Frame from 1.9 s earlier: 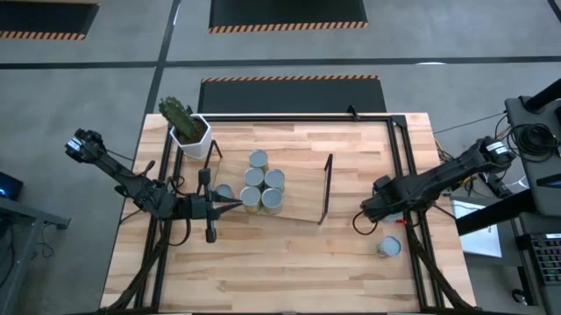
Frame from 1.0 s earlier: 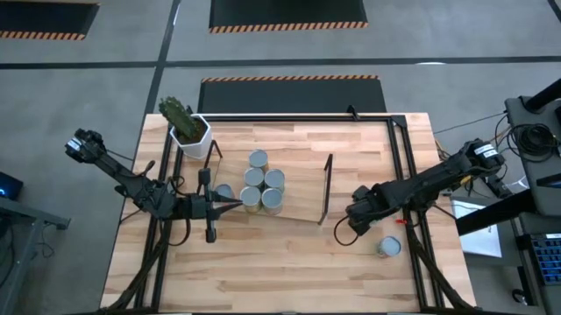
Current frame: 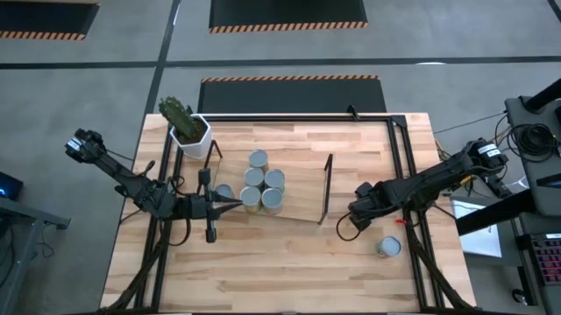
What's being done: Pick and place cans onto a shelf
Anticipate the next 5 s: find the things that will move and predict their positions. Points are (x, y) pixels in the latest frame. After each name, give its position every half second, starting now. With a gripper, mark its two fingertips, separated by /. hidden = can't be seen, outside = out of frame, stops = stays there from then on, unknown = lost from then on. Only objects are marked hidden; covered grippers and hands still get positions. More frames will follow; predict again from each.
silver-lidded can: hidden hidden hidden (309, 176) (259, 163) (231, 157) (229, 166) (260, 209) (284, 240) hidden hidden
robot's left gripper: (243, 202)/(243, 202) (243, 202)/(243, 202) (242, 201)/(242, 201) (238, 192)/(238, 192) (225, 187)/(225, 187) (217, 182)/(217, 182) (219, 178)/(219, 178) (223, 181)/(223, 181) (233, 189)/(233, 189) (240, 195)/(240, 195) (240, 195)/(240, 195)
robot's right gripper: (363, 217)/(377, 207) (361, 217)/(373, 207) (343, 191)/(356, 179) (309, 183)/(320, 166) (264, 171)/(270, 152) (236, 164)/(239, 146) (234, 176)/(233, 157) (272, 201)/(270, 181) (290, 266)/(282, 246) (295, 263)/(290, 244) (295, 262)/(290, 242)

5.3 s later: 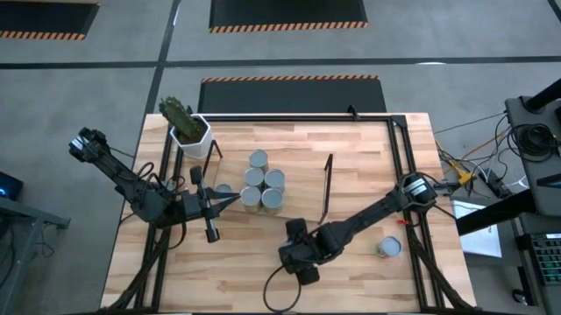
robot's left gripper: (240, 195)/(240, 195) (244, 205)/(244, 205) (278, 241)/(278, 241) (277, 266)/(277, 266) (280, 255)/(280, 265) (293, 244)/(291, 269) (293, 242)/(290, 266) (291, 244)/(290, 265) (291, 247)/(289, 264) (262, 220)/(257, 239) (239, 176)/(238, 196)
robot's right gripper: (293, 263)/(289, 242) (301, 254)/(298, 232) (316, 244)/(314, 220) (334, 237)/(331, 212) stops

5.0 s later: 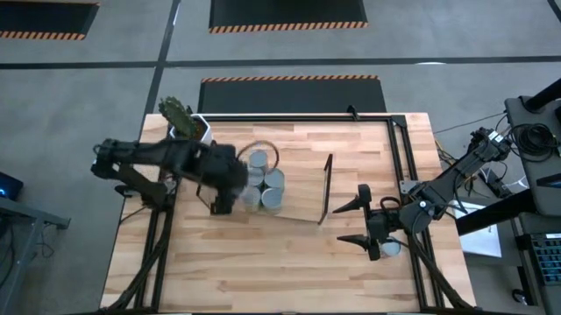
robot's left gripper: (239, 176)/(238, 196) (228, 154)/(229, 171) (230, 159)/(232, 175) (232, 159)/(234, 176) (232, 158)/(234, 175) (232, 157)/(234, 175) (235, 152)/(236, 165) (233, 152)/(233, 152) (230, 160)/(230, 160) (228, 165)/(228, 165) (226, 169)/(226, 169)

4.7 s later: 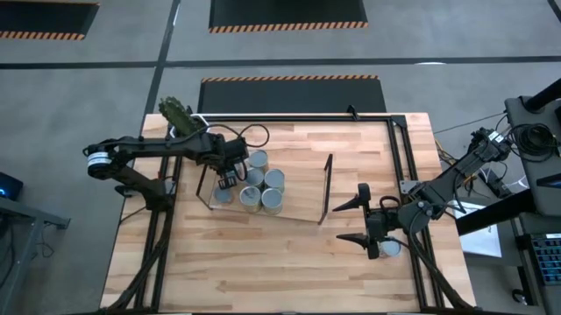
robot's left gripper: (227, 166)/(227, 166) (225, 170)/(225, 170) (225, 174)/(225, 174) (226, 178)/(226, 178) (226, 181)/(226, 181) (228, 196)/(228, 196) (227, 195)/(227, 195) (227, 195)/(227, 195) (227, 197)/(227, 197) (223, 202)/(223, 202) (227, 206)/(227, 206)

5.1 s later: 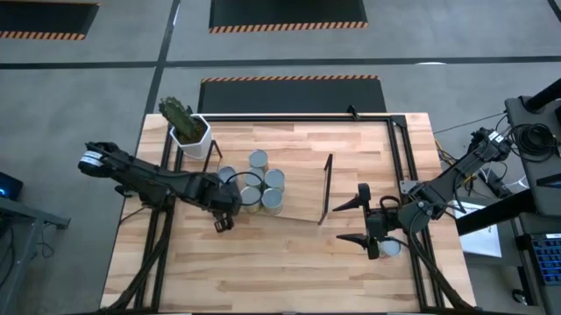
robot's left gripper: (226, 206)/(226, 206) (227, 205)/(227, 205) (224, 220)/(224, 220) (225, 212)/(225, 212) (238, 220)/(238, 220) (236, 223)/(236, 223) (219, 217)/(219, 217) (221, 210)/(221, 210) (223, 206)/(223, 206) (230, 207)/(230, 207) (232, 205)/(232, 205)

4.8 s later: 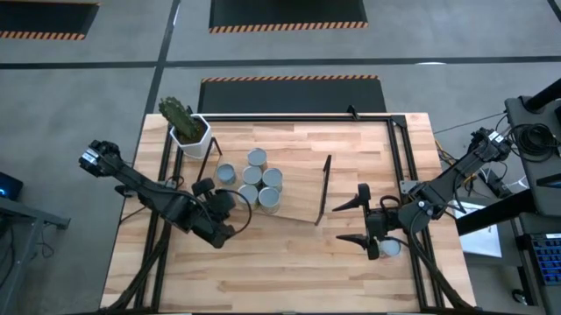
robot's left gripper: (232, 205)/(232, 205) (233, 205)/(233, 205) (233, 204)/(233, 204) (234, 203)/(234, 203) (235, 203)/(235, 203) (236, 202)/(236, 202) (235, 199)/(235, 199) (226, 197)/(226, 197) (224, 202)/(224, 202) (221, 208)/(221, 208) (214, 212)/(214, 212)

